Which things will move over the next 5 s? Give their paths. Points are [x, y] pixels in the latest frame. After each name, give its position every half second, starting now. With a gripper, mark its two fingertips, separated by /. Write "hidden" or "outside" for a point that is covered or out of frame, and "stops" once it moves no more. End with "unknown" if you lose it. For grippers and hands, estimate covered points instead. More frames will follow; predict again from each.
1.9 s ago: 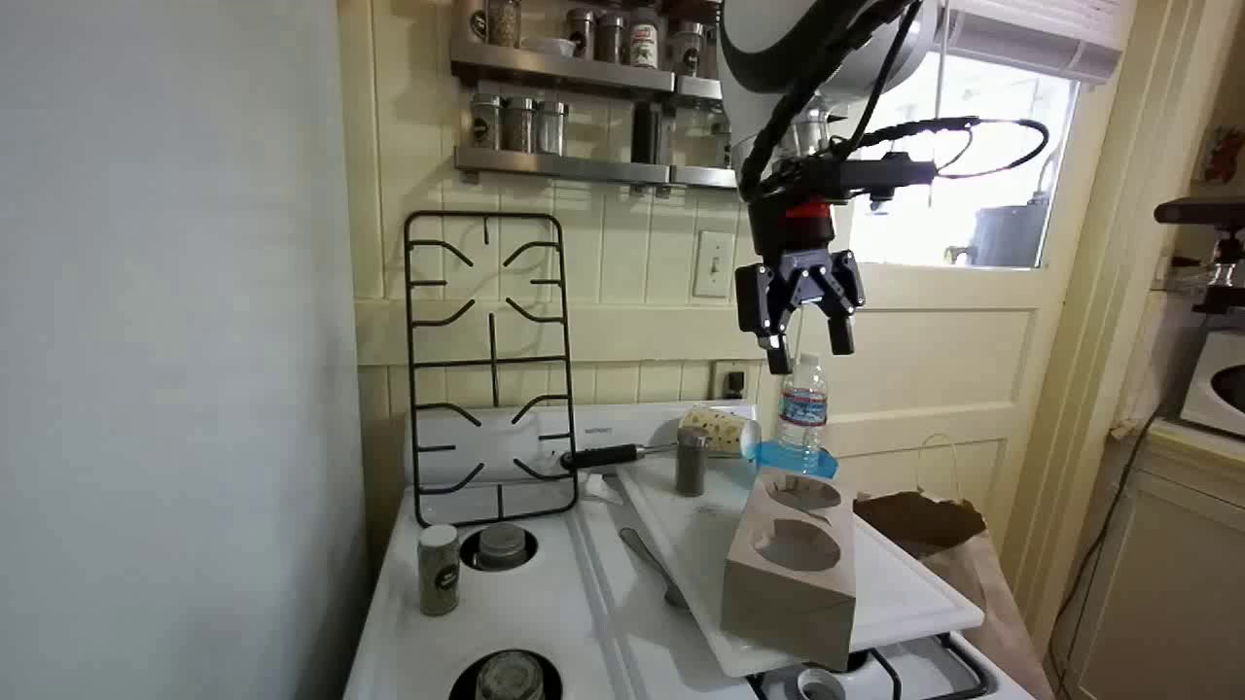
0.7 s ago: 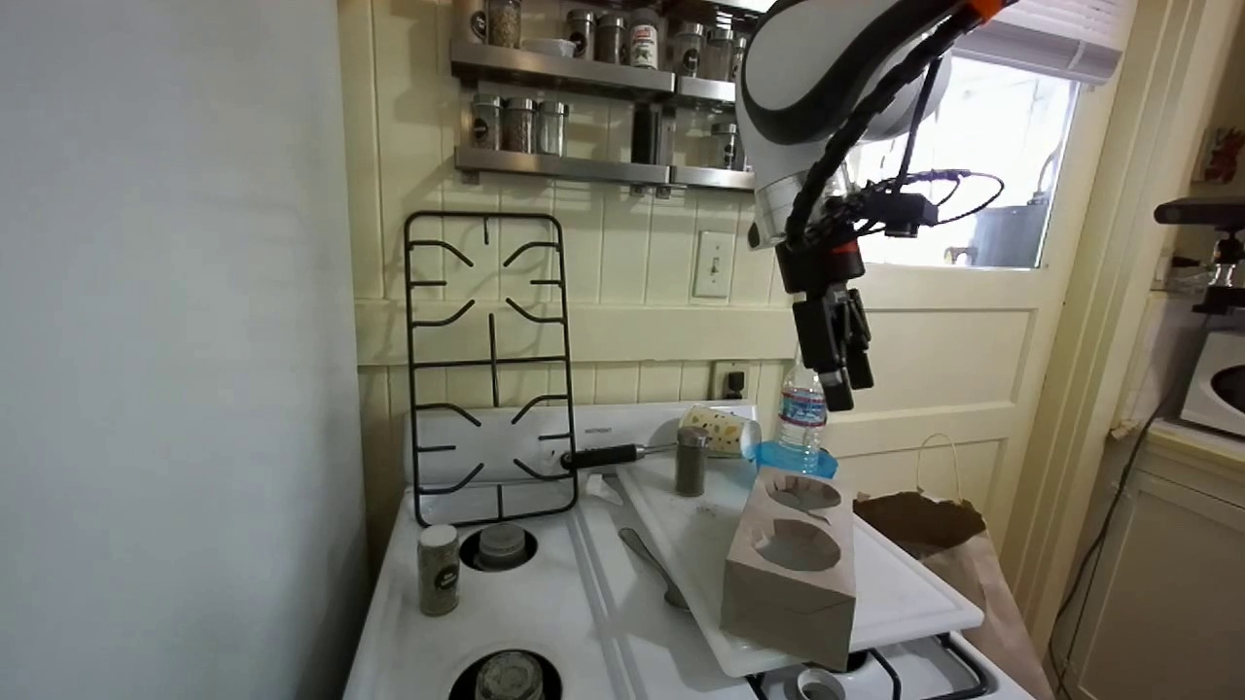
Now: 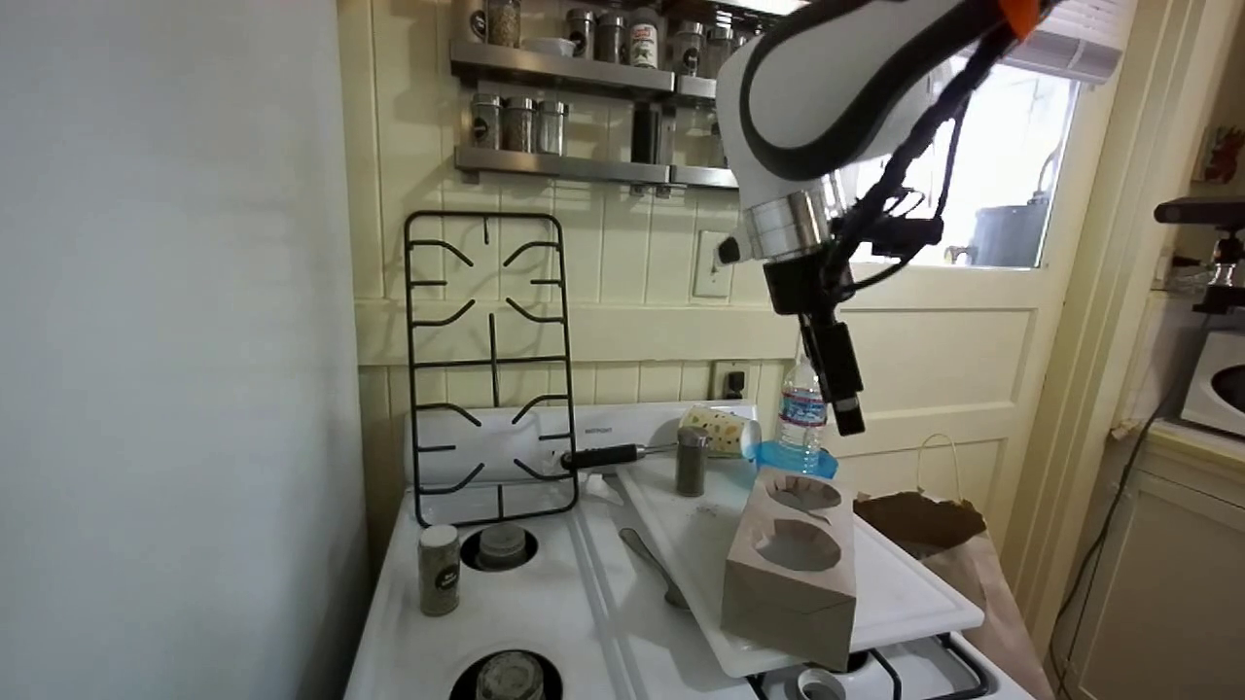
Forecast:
cardboard box with two round holes: [790, 564] [790, 564] [790, 564] [790, 564] [791, 558] [792, 542] [792, 512] [783, 388] [775, 238] [749, 183] [730, 150]
gripper: [835, 399]/[853, 429] [851, 460]/[883, 497] [824, 455]/[843, 494] [813, 469]/[812, 511] [817, 500]/[811, 538] [800, 532]/[797, 549] [774, 495]/[774, 498] [755, 368]/[756, 370] [751, 211]/[751, 214] [724, 160]/[724, 163] [708, 140]/[708, 143]

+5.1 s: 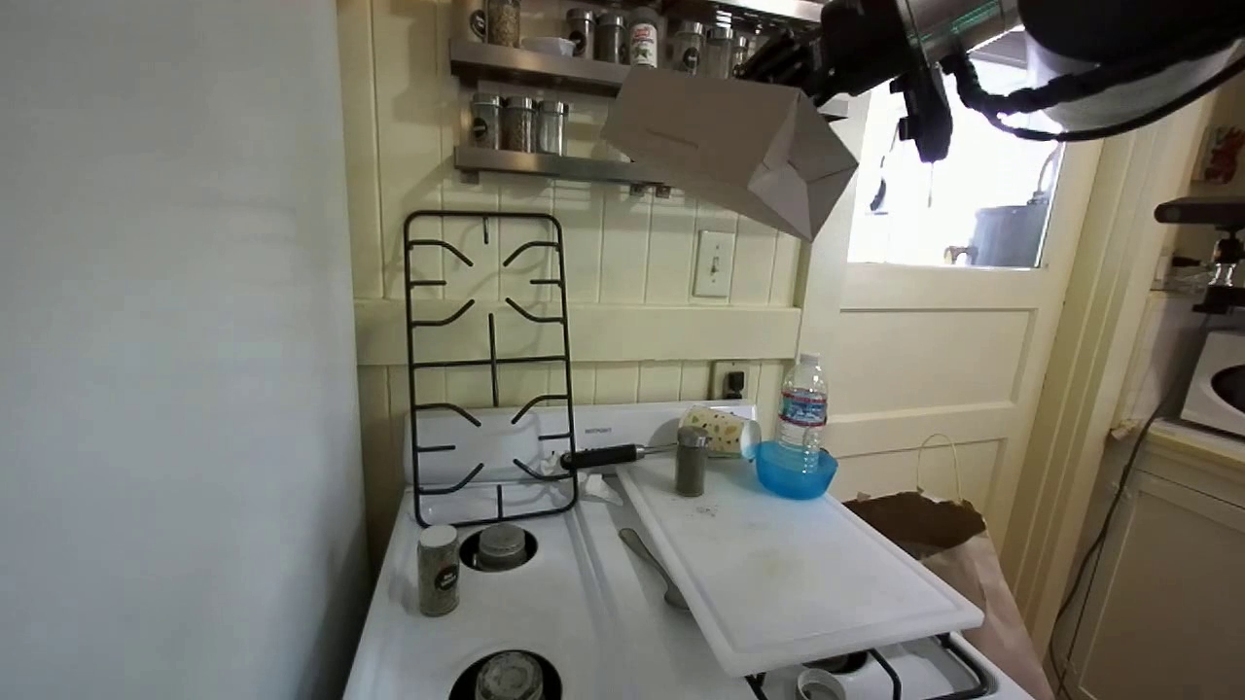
cardboard box with two round holes: [728, 146] [704, 58] hidden hidden hidden hidden hidden hidden hidden hidden hidden
gripper: [703, 130]/[703, 133] [681, 27]/[681, 30] outside outside outside outside outside outside outside outside outside

